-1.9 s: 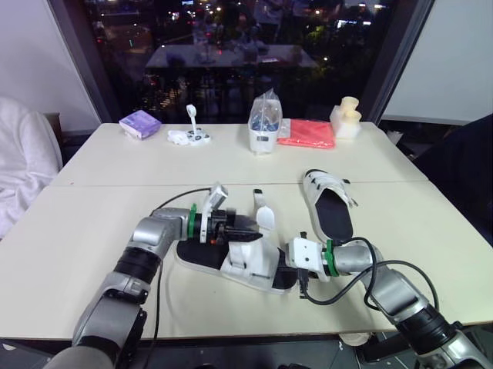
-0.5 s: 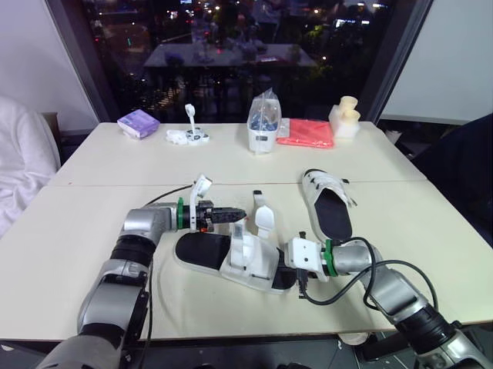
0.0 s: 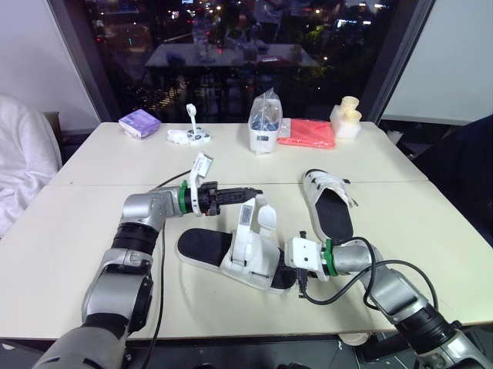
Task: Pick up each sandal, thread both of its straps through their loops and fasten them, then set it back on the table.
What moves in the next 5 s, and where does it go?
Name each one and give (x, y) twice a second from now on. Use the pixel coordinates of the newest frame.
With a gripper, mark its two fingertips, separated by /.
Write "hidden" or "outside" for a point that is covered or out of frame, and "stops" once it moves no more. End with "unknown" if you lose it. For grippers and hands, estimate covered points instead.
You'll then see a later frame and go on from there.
white two-strap sandal: (239, 258) (240, 258) (240, 259) (240, 259) (239, 261) (238, 265) (237, 269) stops
left gripper: (263, 191)/(260, 194) (263, 194)/(261, 196) (262, 204)/(260, 206) (260, 214)/(258, 216) (253, 228)/(250, 226) (243, 240)/(240, 235) (231, 252)/(228, 242) (218, 264)/(217, 250) (239, 274)/(238, 265) (252, 265)/(252, 262) (253, 261)/(252, 258)
right gripper: (262, 261)/(262, 256) (263, 262)/(263, 257) (263, 263)/(263, 257) (263, 263)/(263, 258) (262, 264)/(262, 259) (263, 265)/(263, 259) (265, 266)/(265, 260) (266, 267)/(266, 261) (266, 266)/(266, 260) (282, 257)/(282, 253) (275, 237)/(278, 215)

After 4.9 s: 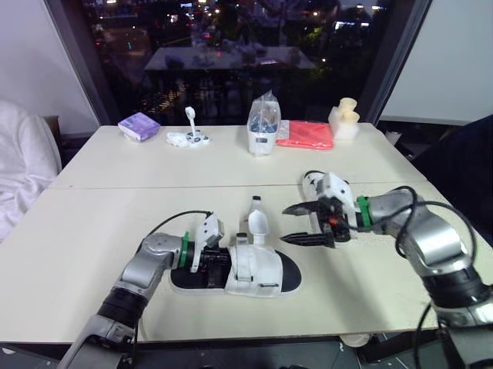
left gripper: (253, 261)/(252, 258) (255, 261)/(254, 259) (230, 239)/(228, 237) (223, 224)/(221, 224) (244, 221)/(242, 221) (263, 220)/(259, 221) (281, 220)/(276, 221) (278, 204)/(274, 206) (275, 188)/(272, 190) (274, 188)/(272, 189) (272, 229)/(271, 227)
right gripper: (280, 238)/(282, 212) (257, 230)/(263, 226) (273, 250)/(277, 242) (280, 266)/(282, 257) (273, 277)/(274, 270) (270, 279)/(271, 273) stops

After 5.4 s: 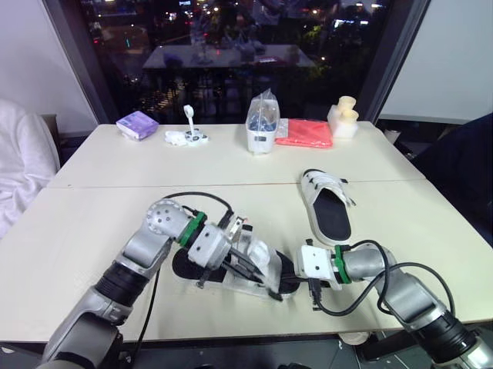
left gripper: (263, 282)/(264, 278) (233, 310)/(242, 287) (203, 338)/(220, 296) (250, 347)/(251, 311) (283, 341)/(272, 315) (268, 328)/(266, 325) (268, 309)/(266, 307) (271, 287)/(269, 286) (274, 265)/(271, 266) (277, 256)/(274, 257) (278, 255)/(275, 256)
right gripper: (268, 280)/(269, 274) (267, 279)/(268, 273) (267, 279)/(267, 273) (267, 283)/(268, 277) (268, 288)/(268, 281) (267, 284)/(267, 277) (260, 267)/(260, 261) stops

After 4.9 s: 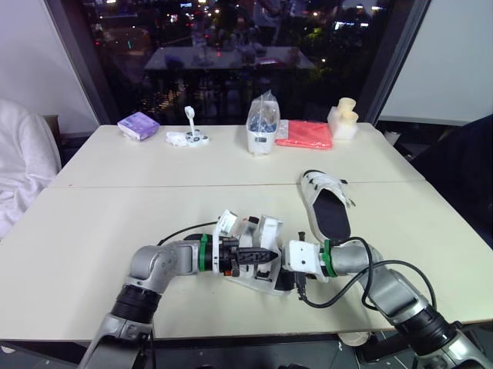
left gripper: (278, 255)/(275, 256) (279, 255)/(276, 256) (279, 261)/(276, 260) (279, 266)/(277, 264) (280, 269)/(278, 267) (278, 274)/(276, 271) (277, 285)/(271, 270) (272, 295)/(265, 260) (272, 274)/(264, 243) (277, 256)/(269, 239) (271, 256)/(269, 250)

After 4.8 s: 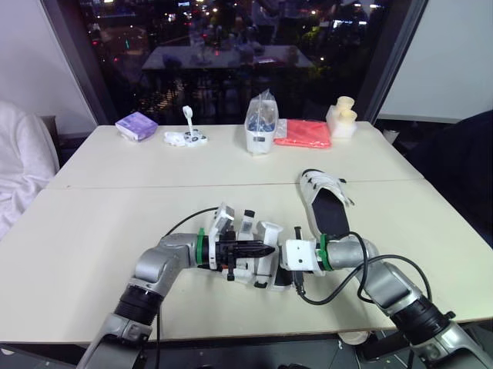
left gripper: (275, 249)/(272, 248) (266, 267)/(264, 254) (257, 286)/(256, 261) (255, 303)/(253, 270) (259, 311)/(255, 278) (261, 310)/(255, 277) (268, 314)/(263, 282) (272, 302)/(269, 291) (256, 331)/(254, 325) (243, 308)/(242, 303) (252, 279)/(251, 276)

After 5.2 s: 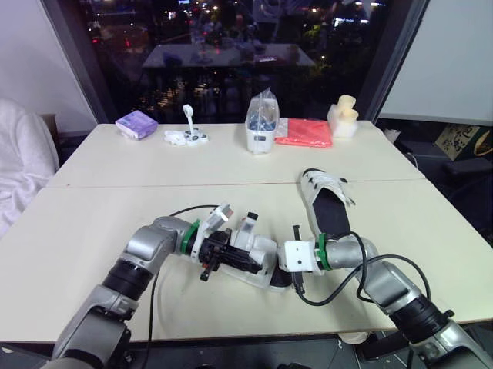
left gripper: (261, 269)/(260, 266) (269, 259)/(267, 256) (280, 258)/(274, 242) (288, 238)/(276, 224) (282, 222)/(269, 205) (283, 229)/(273, 203) (279, 231)/(271, 202) (262, 192)/(247, 170) (238, 207)/(227, 192) (234, 232)/(228, 224) (235, 244)/(230, 241)
right gripper: (257, 260)/(257, 254) (257, 260)/(257, 254) (257, 259)/(257, 253) (256, 259)/(256, 253) (255, 259)/(255, 253) (255, 259)/(255, 253) (254, 259)/(254, 253) (256, 259)/(256, 253) (277, 256)/(277, 252) (299, 248)/(300, 246) (306, 247)/(307, 244)

